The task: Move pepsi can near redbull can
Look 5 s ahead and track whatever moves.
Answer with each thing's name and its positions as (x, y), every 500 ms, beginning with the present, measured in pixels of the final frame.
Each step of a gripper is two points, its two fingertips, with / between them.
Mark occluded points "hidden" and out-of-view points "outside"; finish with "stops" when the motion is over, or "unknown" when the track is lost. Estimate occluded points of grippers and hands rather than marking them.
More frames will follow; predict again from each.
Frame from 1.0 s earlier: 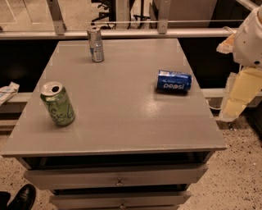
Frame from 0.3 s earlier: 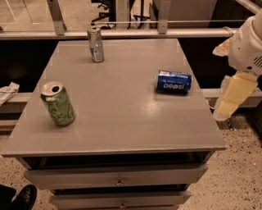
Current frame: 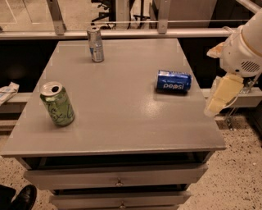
blue pepsi can: (174, 81) (174, 81) (174, 81) (174, 81) (174, 81) (173, 79) (170, 73) (168, 64) (164, 64) (149, 56) (134, 55)
robot gripper: (208, 113)/(208, 54) (196, 99)/(200, 49) (189, 87)/(198, 45) (184, 87)/(196, 50) (180, 88)/(189, 59) (176, 87)/(182, 67) (176, 80)/(177, 67) (175, 70)/(176, 57) (171, 70)/(172, 57) (156, 63)/(157, 50) (140, 61)/(141, 49)

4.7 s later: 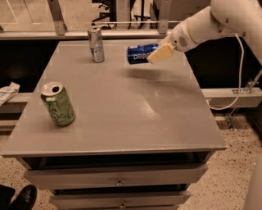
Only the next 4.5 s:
blue pepsi can: (143, 54) (130, 56) (121, 58) (116, 58) (113, 57) (114, 56) (115, 59) stops
robot gripper: (149, 60)/(151, 48) (136, 61)/(137, 50) (127, 63)/(128, 52) (122, 63)/(123, 52) (118, 62)/(120, 51) (119, 63)/(123, 48) (118, 69)/(129, 45) (123, 68)/(134, 44) (128, 68)/(139, 43) (138, 63)/(154, 37)

